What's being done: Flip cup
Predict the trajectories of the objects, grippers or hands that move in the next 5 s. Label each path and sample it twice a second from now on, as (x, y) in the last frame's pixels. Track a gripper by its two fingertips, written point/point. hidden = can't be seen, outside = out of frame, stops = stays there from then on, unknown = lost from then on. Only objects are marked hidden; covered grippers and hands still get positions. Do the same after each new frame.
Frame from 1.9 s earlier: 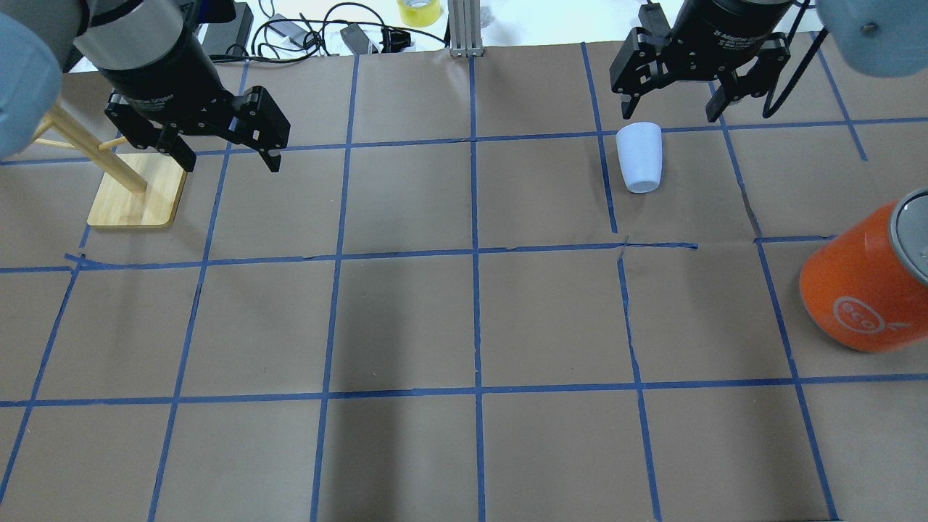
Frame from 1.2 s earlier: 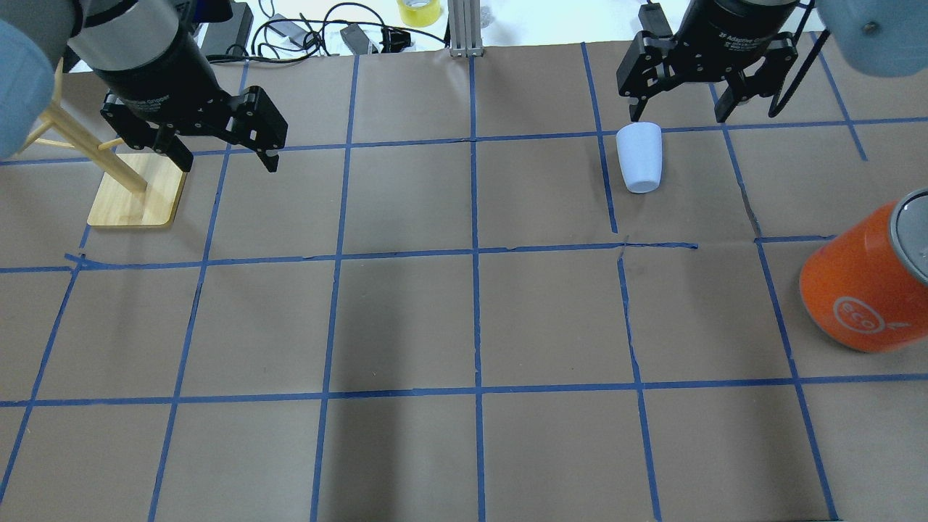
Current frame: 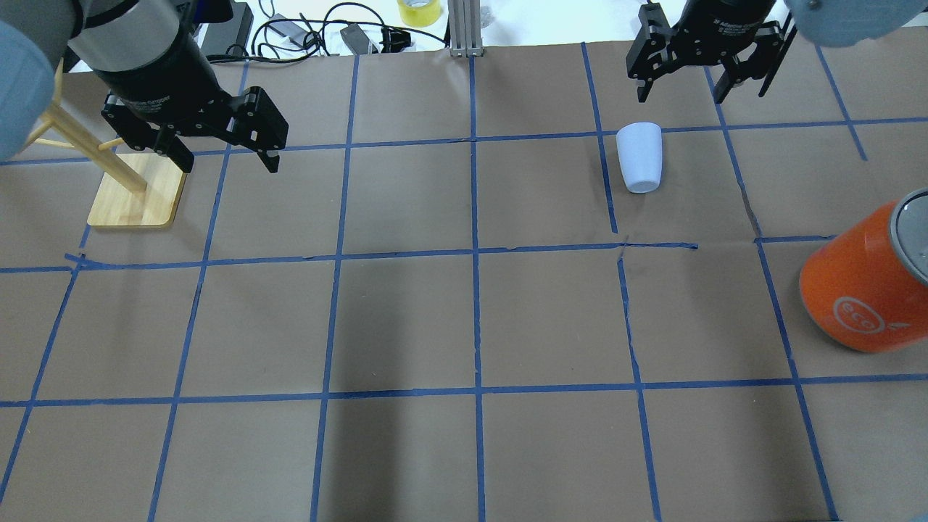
pale blue cup: (639, 157) (639, 157) (639, 157) (639, 157) (640, 156) (643, 148) (586, 151) (519, 161) (477, 177) (464, 193) (455, 208)
robot's right gripper: (644, 97)/(714, 99) (621, 131)/(677, 133) (621, 156)/(671, 159) (620, 156)/(668, 159) (619, 154)/(665, 157) (622, 145)/(663, 146) (583, 140)/(622, 132) (499, 170)/(532, 147) (468, 195)/(483, 158) (464, 214)/(461, 174) (453, 232)/(447, 193)

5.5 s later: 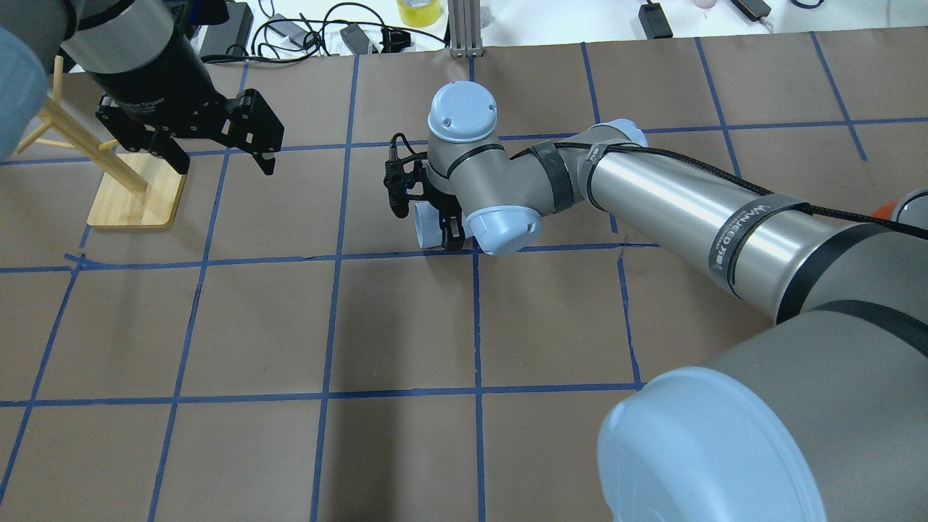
robot's left gripper: (190, 169)/(268, 168) (191, 169)/(269, 168) (194, 173)/(272, 172) (263, 197)/(327, 182) (311, 194)/(357, 168) (362, 208)/(396, 180) (386, 217)/(414, 190) (397, 226)/(422, 199) (401, 234)/(424, 209) (406, 236)/(428, 211) (415, 229)/(435, 206)
robot's right gripper: (449, 242)/(443, 204) (452, 240)/(445, 193) (460, 226)/(453, 173) (515, 186)/(518, 126) (594, 150)/(613, 90) (641, 150)/(682, 98) (649, 144)/(715, 113) (643, 130)/(724, 127) (605, 126)/(686, 134) (646, 101)/(727, 114) (644, 98)/(726, 104)

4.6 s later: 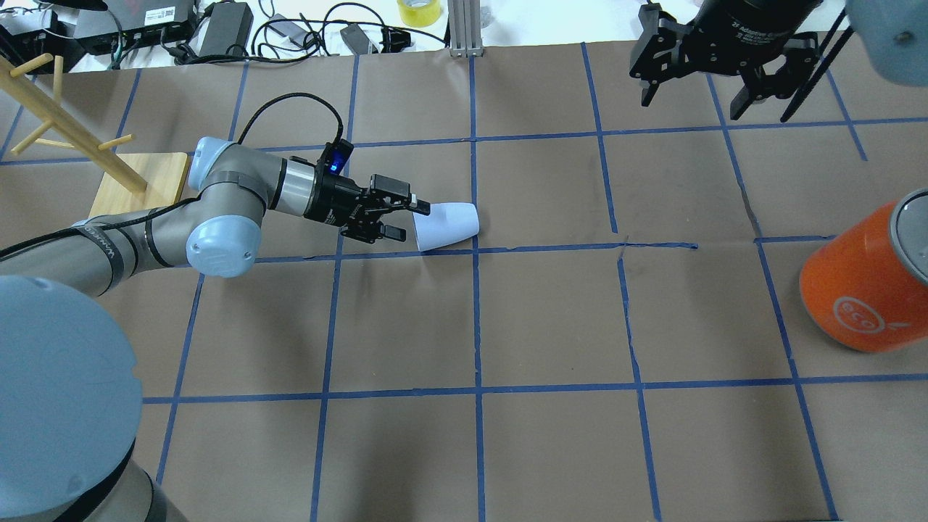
pale blue cup: (445, 225) (445, 225) (448, 224) (445, 216) (431, 197) (365, 186) (298, 174) (257, 168) (265, 171) (274, 167) (274, 165)
robot's left gripper: (407, 235)/(429, 210) (417, 229)/(437, 208) (432, 224)/(444, 211) (438, 210)/(440, 208) (433, 180)/(435, 178) (376, 170)/(378, 169) (287, 171)/(289, 171) (271, 171)/(274, 172) (272, 170)/(278, 172) (261, 161)/(291, 168) (265, 149)/(306, 162)
robot's right gripper: (648, 100)/(729, 112) (641, 98)/(723, 104) (629, 90)/(709, 97) stops

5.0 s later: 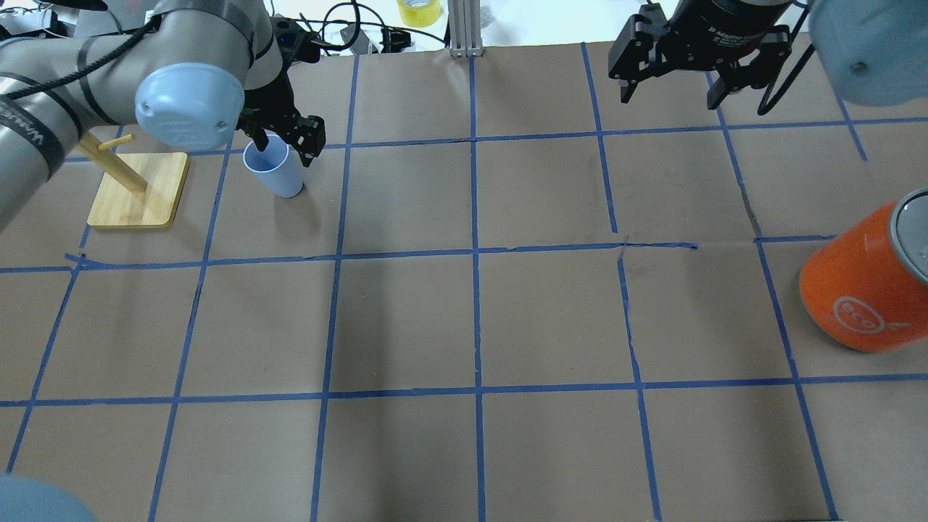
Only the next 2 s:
robot's left gripper: (266, 149)/(307, 162) (222, 154)/(276, 172) (203, 158)/(264, 167) (180, 128)/(245, 125) (167, 121)/(243, 114)

